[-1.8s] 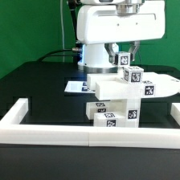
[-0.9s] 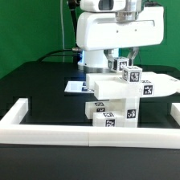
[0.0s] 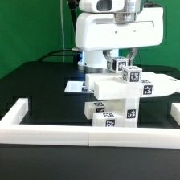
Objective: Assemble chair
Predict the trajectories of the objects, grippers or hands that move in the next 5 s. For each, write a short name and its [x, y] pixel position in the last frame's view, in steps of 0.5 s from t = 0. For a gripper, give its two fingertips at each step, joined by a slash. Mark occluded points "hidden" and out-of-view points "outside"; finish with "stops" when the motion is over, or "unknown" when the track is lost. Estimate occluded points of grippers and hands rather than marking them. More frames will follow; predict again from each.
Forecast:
gripper: [114, 68]/[125, 67] [114, 68]/[125, 67] [114, 67]/[126, 67] [115, 67]/[127, 68] [110, 67]/[132, 69] [107, 67]/[135, 67] [108, 67]/[134, 65] [109, 68]/[130, 64] [115, 67]/[124, 66] [114, 67]/[125, 66] [114, 67]/[126, 67]

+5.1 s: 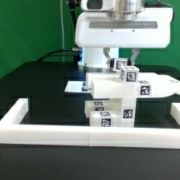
gripper: [114, 67]/[126, 67] [115, 66]/[127, 67] [111, 66]/[132, 68] [109, 66]/[137, 67] [110, 68]/[135, 65] [111, 69]/[129, 64] [113, 68]/[125, 65] [115, 68]/[123, 66] [114, 67]/[124, 66] [113, 67]/[125, 67] [114, 66]/[126, 67]

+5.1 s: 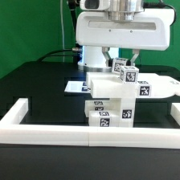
gripper: [114, 66]/[126, 67] [107, 66]/[135, 67] [109, 67]/[134, 65] [109, 68]/[129, 65] [114, 68]/[123, 66] [114, 68]/[124, 67] [113, 67]/[125, 67] [114, 67]/[126, 68] [115, 67]/[127, 68] [108, 66]/[135, 68] [109, 67]/[137, 67]

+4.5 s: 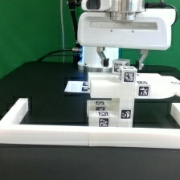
gripper: [108, 66]/[135, 68] [109, 67]/[137, 67] [109, 69]/[132, 66] [110, 69]/[130, 66] [113, 69]/[126, 66] [115, 68]/[125, 67] [114, 68]/[126, 68] [115, 67]/[127, 68] [116, 67]/[128, 68] [109, 67]/[137, 68] [109, 68]/[135, 66]

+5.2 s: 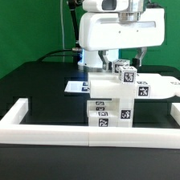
gripper: [110, 69]/[134, 66] [110, 70]/[129, 66] [115, 69]/[124, 67] [114, 68]/[125, 67] [114, 68]/[126, 68] [114, 68]/[127, 68] [115, 67]/[128, 69] [109, 67]/[137, 68] [108, 68]/[136, 67] [110, 69]/[133, 66] [111, 70]/[129, 66]

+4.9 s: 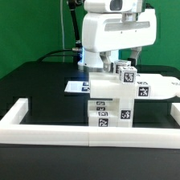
gripper: [111, 70]/[129, 66] [112, 70]/[127, 66] [115, 68]/[124, 67] [115, 68]/[126, 67] [114, 68]/[127, 68] [115, 67]/[128, 68] [115, 67]/[130, 69] [110, 67]/[138, 69] [110, 68]/[137, 67] [112, 69]/[133, 66] [112, 70]/[128, 66]

